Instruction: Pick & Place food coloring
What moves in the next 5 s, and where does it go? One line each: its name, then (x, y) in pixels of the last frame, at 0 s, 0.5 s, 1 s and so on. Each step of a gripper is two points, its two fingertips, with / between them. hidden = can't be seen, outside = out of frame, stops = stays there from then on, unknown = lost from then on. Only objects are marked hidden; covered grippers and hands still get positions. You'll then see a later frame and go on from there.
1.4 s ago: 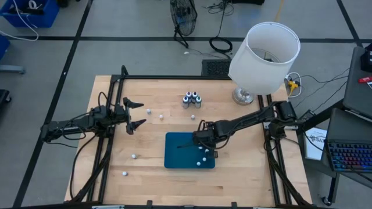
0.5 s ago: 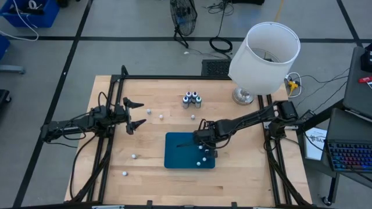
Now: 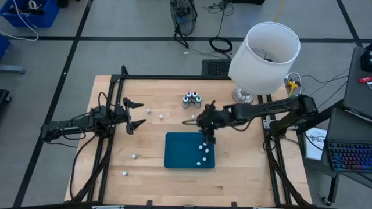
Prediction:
white bottle cap: (193, 117) hidden hidden hidden hidden hidden hidden hidden hidden hidden (209, 140)
robot's right gripper: (198, 129)/(198, 123) (194, 119)/(195, 111) (191, 121)/(192, 114) (192, 118)/(193, 114) (191, 119)/(191, 118) (192, 124)/(192, 123) (207, 138)/(207, 137) stops

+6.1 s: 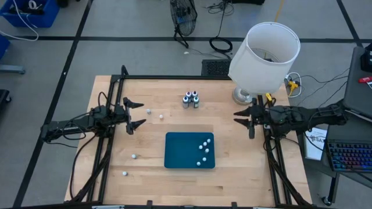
robot's left gripper: (145, 105)/(147, 119) (145, 105)/(147, 119) (144, 104)/(146, 119) (144, 103)/(145, 117) (144, 103)/(145, 113) (142, 102)/(150, 109) (157, 108)/(164, 119) (156, 110)/(163, 121) (158, 111)/(165, 121) (160, 114)/(163, 119) (160, 115)/(162, 118)
robot's right gripper: (233, 118)/(234, 114) (234, 123)/(235, 119) stops

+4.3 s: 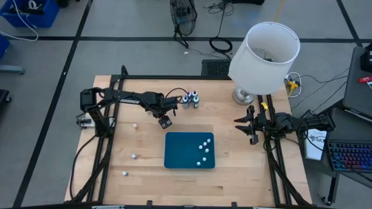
robot's left gripper: (159, 113)/(164, 120) (160, 115)/(162, 118) (161, 115)/(162, 117) (163, 113)/(163, 115) (172, 130)/(172, 132) (172, 142)/(172, 144) (173, 141)/(173, 146) (171, 127)/(173, 135) (144, 102)/(151, 108) (145, 107)/(152, 114) (145, 108)/(152, 114)

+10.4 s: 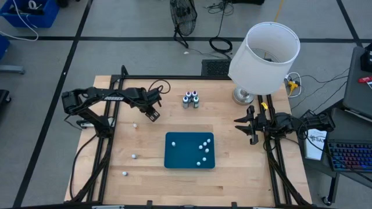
robot's left gripper: (148, 110)/(151, 112) (149, 112)/(151, 114) (172, 119)/(173, 122) (174, 150)/(175, 152) (174, 154)/(175, 157) (174, 152)/(175, 160) (171, 136)/(174, 145) (139, 122)/(146, 129) (131, 122)/(139, 126) (132, 125)/(140, 128) (133, 124)/(141, 128)

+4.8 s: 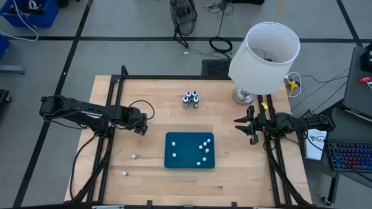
robot's left gripper: (132, 125)/(139, 128) (133, 125)/(140, 128) (134, 125)/(140, 128) (136, 126)/(138, 127) (148, 123)/(149, 125) (172, 135)/(173, 137) (177, 153)/(178, 156) (178, 156)/(179, 159) (178, 156)/(179, 160) (179, 154)/(180, 160) (177, 147)/(178, 156)

